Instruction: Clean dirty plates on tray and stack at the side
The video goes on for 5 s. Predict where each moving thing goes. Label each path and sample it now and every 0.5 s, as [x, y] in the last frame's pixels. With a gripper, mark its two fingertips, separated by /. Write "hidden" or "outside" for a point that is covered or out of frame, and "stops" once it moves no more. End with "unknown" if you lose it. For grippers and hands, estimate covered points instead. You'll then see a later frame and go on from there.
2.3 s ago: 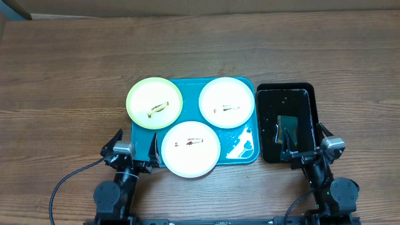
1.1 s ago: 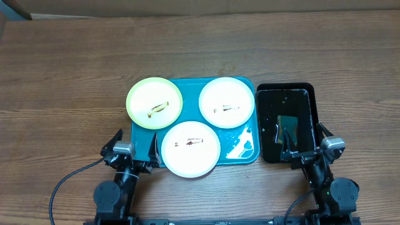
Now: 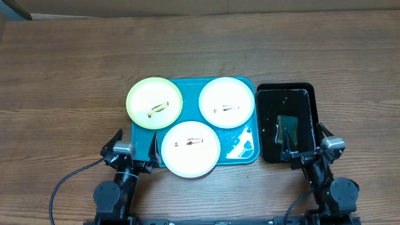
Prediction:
robot's left gripper: [123, 130]/[155, 134] [123, 130]/[155, 134] [123, 130]/[155, 134] [123, 130]/[155, 134] [123, 130]/[155, 134] [123, 130]/[155, 134] [123, 130]/[155, 134] [121, 131]/[154, 134] [120, 135]/[152, 136] [116, 143]/[150, 142] [130, 138]/[161, 135]
robot's right gripper: [285, 130]/[317, 125] [285, 130]/[318, 125] [285, 130]/[317, 125] [285, 130]/[317, 125] [285, 130]/[317, 125] [285, 130]/[317, 125] [285, 130]/[317, 125] [285, 130]/[317, 125] [284, 132]/[315, 129] [288, 129]/[317, 131] [283, 121]/[313, 128]

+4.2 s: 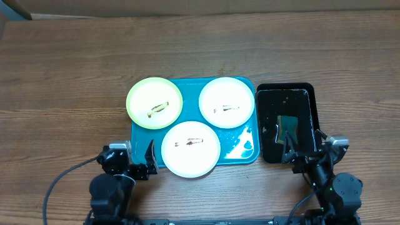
pale pinkish-white plate: [191, 149] [191, 149] [191, 149] [191, 150] [193, 153] [195, 157] [196, 155] [196, 151] [197, 148] stops
robot's left gripper: [120, 142]/[152, 141] [119, 142]/[152, 140] [138, 140]/[168, 140] [151, 155]/[178, 155] [160, 161]/[172, 161] [168, 158]/[168, 158] [170, 146]/[170, 146] stops
robot's right gripper: [286, 134]/[316, 132] [285, 127]/[315, 132] [282, 121]/[311, 128] [281, 122]/[311, 129] [282, 122]/[310, 129] [282, 125]/[304, 130] [283, 120]/[303, 125] [282, 130]/[297, 134] [285, 134]/[291, 136] [283, 131]/[291, 133] [286, 134]/[287, 134]

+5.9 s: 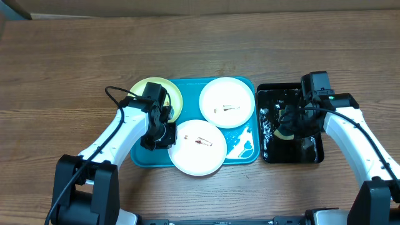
green and yellow sponge: [286, 124] [285, 126] [287, 126] [296, 123] [294, 127] [292, 129] [292, 129] [292, 129] [288, 127] [236, 128] [203, 131]
robot's right gripper: [287, 128]/[288, 128] [286, 130]/[286, 130] [290, 129]/[290, 130] [305, 127]/[305, 127] [302, 121]/[303, 121] [304, 121]/[304, 121] [305, 120]/[305, 120] [305, 120]/[305, 120] [298, 118]/[298, 119] [225, 124]/[226, 124] [193, 140]/[193, 140]

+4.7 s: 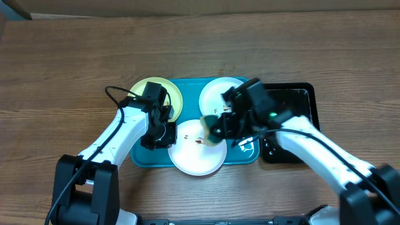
pale pinkish-white plate: [197, 148] [197, 148] [198, 148] [201, 149] [208, 152] [210, 153] [211, 153] [211, 154] [208, 155] [203, 151] [197, 148]
green and yellow sponge: [211, 129] [198, 132] [186, 136] [187, 141] [198, 141] [201, 142] [202, 142] [205, 143] [217, 147] [228, 146] [241, 133]
robot's left gripper: [170, 145]/[170, 145] [170, 145]/[170, 145] [171, 145]/[171, 145] [171, 145]/[171, 145] [171, 147]/[171, 147] [175, 145]/[181, 145] [180, 150]/[185, 149] [184, 152]/[184, 152] [179, 152]/[179, 152] [174, 145]/[174, 145] [169, 144]/[169, 144]
robot's right gripper: [211, 133]/[211, 133] [189, 142]/[190, 142] [186, 139]/[186, 138] [186, 142]/[186, 142] [204, 145]/[204, 145] [207, 145]/[207, 145] [207, 145]/[207, 145] [210, 147]/[210, 147] [221, 152]/[221, 152] [230, 148]/[230, 148] [229, 130]/[229, 130]

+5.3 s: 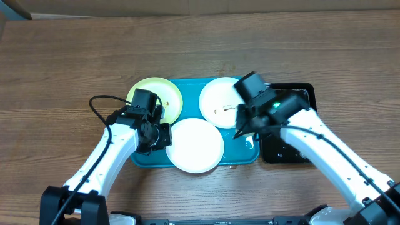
pale pinkish-white plate: [194, 146] [191, 144] [180, 132] [182, 125] [186, 119] [181, 120] [173, 124] [164, 131] [159, 136] stops
light green plate: [154, 103] [154, 103] [154, 103] [154, 103] [154, 103] [154, 103] [154, 103] [159, 98] [162, 94] stops
green and yellow sponge: [249, 125] [258, 122] [275, 115] [280, 114] [284, 114] [284, 114] [284, 114] [284, 115] stops
robot's left gripper: [165, 143]/[165, 143] [162, 143]/[162, 143] [154, 125]/[154, 125] [167, 111]/[167, 111] [173, 105]/[173, 105] [175, 101]/[175, 101] [166, 108]/[166, 108] [127, 104]/[127, 104] [104, 109]/[112, 106] [148, 120]/[162, 121] [177, 134]/[190, 136]
robot's right gripper: [252, 122]/[252, 122] [264, 120]/[264, 120] [281, 114]/[282, 114] [290, 113]/[291, 113] [291, 113]/[291, 114] [291, 114]/[291, 114] [291, 114]/[291, 114] [291, 114]/[291, 114] [291, 115]/[291, 115] stops

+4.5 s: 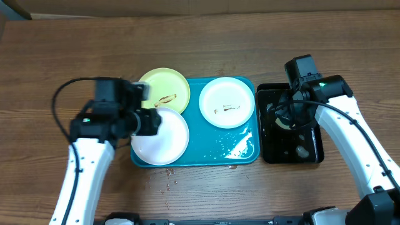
pale pinkish-white plate: [159, 136] [159, 136] [159, 136] [159, 136] [159, 136] [159, 136] [153, 137] [136, 133] [116, 128] [89, 125] [86, 126]
robot's left gripper: [148, 120]/[162, 121] [177, 134]/[190, 136] [181, 141]/[193, 144] [185, 144]/[188, 144] [184, 144]/[188, 145] [183, 146]/[187, 146] [180, 147]/[180, 147] [171, 142]/[171, 142] [148, 125]/[148, 125] [111, 111]/[111, 111] [117, 113]/[126, 109]

